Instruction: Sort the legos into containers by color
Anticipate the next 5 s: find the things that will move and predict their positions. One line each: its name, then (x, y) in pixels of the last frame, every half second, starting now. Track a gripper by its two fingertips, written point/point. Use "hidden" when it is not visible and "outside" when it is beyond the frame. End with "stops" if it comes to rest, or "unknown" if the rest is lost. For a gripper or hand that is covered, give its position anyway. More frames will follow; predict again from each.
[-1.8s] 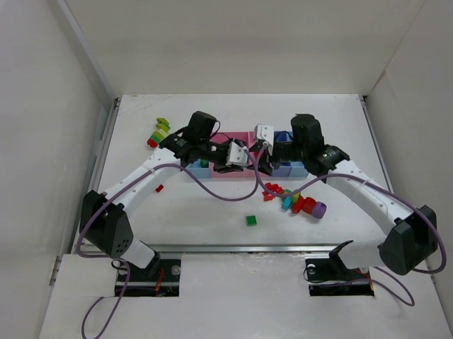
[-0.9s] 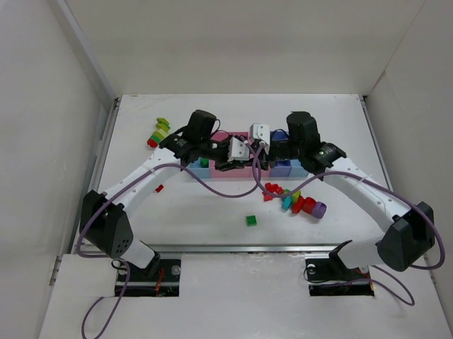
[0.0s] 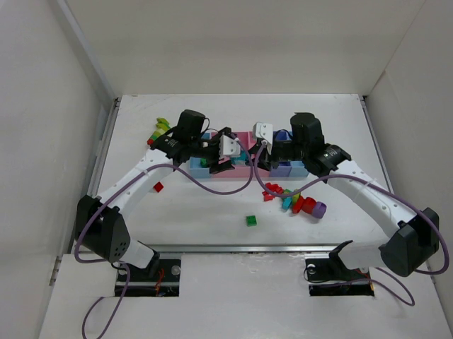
teal square brick: (246, 155) (254, 150) (280, 145) (299, 144) (297, 151) (297, 149) hidden hidden (297, 149) (297, 149) hidden
small teal brick: (239, 157) (238, 157) hidden hidden hidden hidden hidden hidden (300, 163) stops
robot's left gripper: (235, 149)/(235, 167) (240, 158)/(239, 166) (228, 153)/(231, 160) (232, 144)/(235, 150) (248, 142)/(251, 149) (286, 144)/(289, 150) (299, 144)/(305, 153) (292, 139)/(305, 159) (245, 110)/(265, 132) (225, 181)/(231, 204) (244, 198)/(231, 222)
robot's right gripper: (245, 162)/(246, 153) (245, 162)/(246, 153) (293, 138)/(299, 136) (301, 143)/(309, 142) (296, 146)/(312, 145) (326, 126)/(348, 131) (328, 137)/(350, 142) (328, 136)/(351, 140) (320, 132)/(348, 132) (298, 144)/(327, 139) (287, 161)/(313, 156)

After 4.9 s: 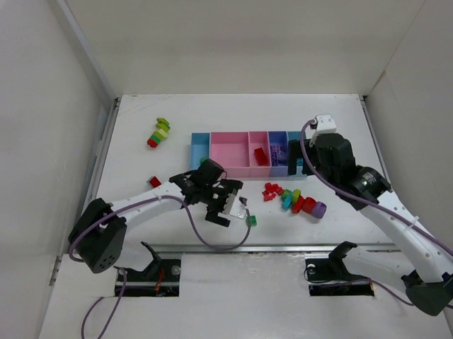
green square brick: (251, 220) hidden hidden hidden hidden hidden hidden (200, 155) stops
robot's left gripper: (237, 194)/(228, 219) (264, 208)/(245, 225) (266, 215)/(250, 223) (260, 216)/(253, 219) (255, 212)/(249, 217) (234, 160)/(236, 168) (198, 145)/(203, 148) (190, 141)/(209, 153) (173, 115)/(195, 137) (163, 169)/(159, 189) (164, 185)/(154, 202)
robot's right gripper: (288, 158)/(315, 153) (289, 165)/(315, 161) (291, 167)/(317, 163) (294, 167)/(321, 163) (294, 167)/(321, 163) (283, 162)/(309, 156) (269, 156)/(293, 148) (268, 154)/(292, 146) (268, 148)/(292, 138) (263, 149)/(286, 138) (261, 152)/(283, 140)

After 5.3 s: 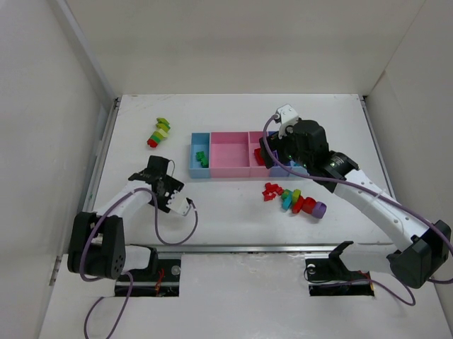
red rectangular brick: hidden hidden hidden hidden hidden (205, 121) (219, 127) (228, 136) (231, 138) (232, 137) (226, 123)
teal rounded brick: hidden hidden hidden hidden hidden (208, 128) (223, 133) (233, 143) (238, 146) (249, 148) (298, 151)
robot's left gripper: (164, 182)/(156, 195) (160, 187)/(160, 188) (165, 179)/(151, 200) (160, 182)/(154, 191) (167, 165)/(165, 172) (194, 114)/(197, 122) (230, 123)/(231, 128) (232, 131)/(233, 137) (235, 138)/(236, 145) (231, 128)/(234, 133) (225, 123)/(232, 127)
robot's right gripper: (260, 152)/(282, 139) (260, 152)/(282, 139) (260, 150)/(282, 137) (261, 150)/(283, 137) (262, 149)/(284, 136) (258, 149)/(279, 133) (235, 161)/(246, 142) (231, 159)/(237, 143) (231, 154)/(232, 147) (251, 148)/(255, 144) (298, 143)/(306, 144)

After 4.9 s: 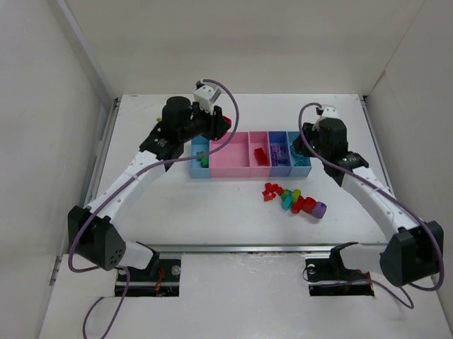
red rectangular brick: (226, 122) (233, 130) (250, 140) hidden (256, 153) (256, 153) hidden (256, 153) stops
teal rounded brick: (297, 150) (300, 152) (301, 164) (301, 164) (301, 164) (301, 164) hidden hidden hidden (301, 164) (301, 164)
red angular lego piece: (273, 188) (273, 188) (273, 188) (273, 188) (273, 188) (273, 188) hidden hidden hidden (259, 146) hidden
robot's left gripper: (223, 120)/(230, 124) (230, 128)/(236, 132) (247, 138)/(253, 141) (261, 138)/(267, 140) (259, 139)/(272, 144) (278, 164)/(280, 176) (275, 182)/(276, 196) (276, 187)/(276, 190) (278, 175)/(278, 179) (262, 138)/(264, 140) (258, 142)/(263, 144)
robot's right gripper: (295, 142)/(303, 143) (300, 144)/(311, 146) (296, 140)/(314, 143) (301, 135)/(322, 136) (303, 137)/(327, 137) (307, 137)/(332, 137) (309, 140)/(334, 139) stops

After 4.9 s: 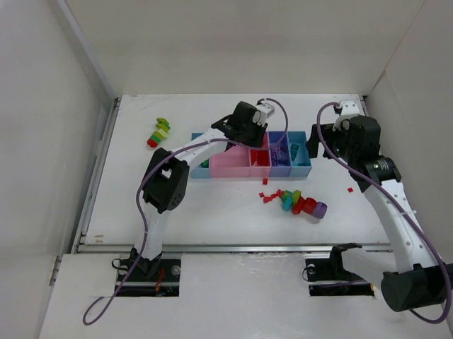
robot's left gripper: (260, 143)/(262, 144) (253, 139)/(268, 147) (206, 110)/(226, 116) (159, 145)/(180, 147) (144, 153)/(165, 152) stops
robot's right gripper: (307, 143)/(332, 139) (307, 144)/(332, 140) (272, 173)/(296, 168) (261, 184)/(278, 183) (260, 184)/(274, 183) (261, 184)/(271, 184) (263, 181)/(265, 181) (257, 161)/(260, 161) (256, 152)/(266, 151) (252, 153)/(269, 150) (254, 157)/(261, 156)

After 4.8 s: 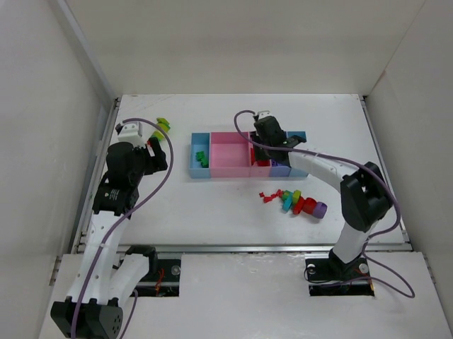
robot's right gripper: (255, 154)/(260, 153) (245, 166)/(262, 159) (252, 200)/(265, 192) (254, 198)/(262, 194) (255, 197)/(262, 193) (256, 195)/(266, 191) (256, 196)/(264, 193) (257, 193)/(259, 192) (264, 146)/(267, 146) (257, 153)/(270, 150) (257, 155)/(271, 151)

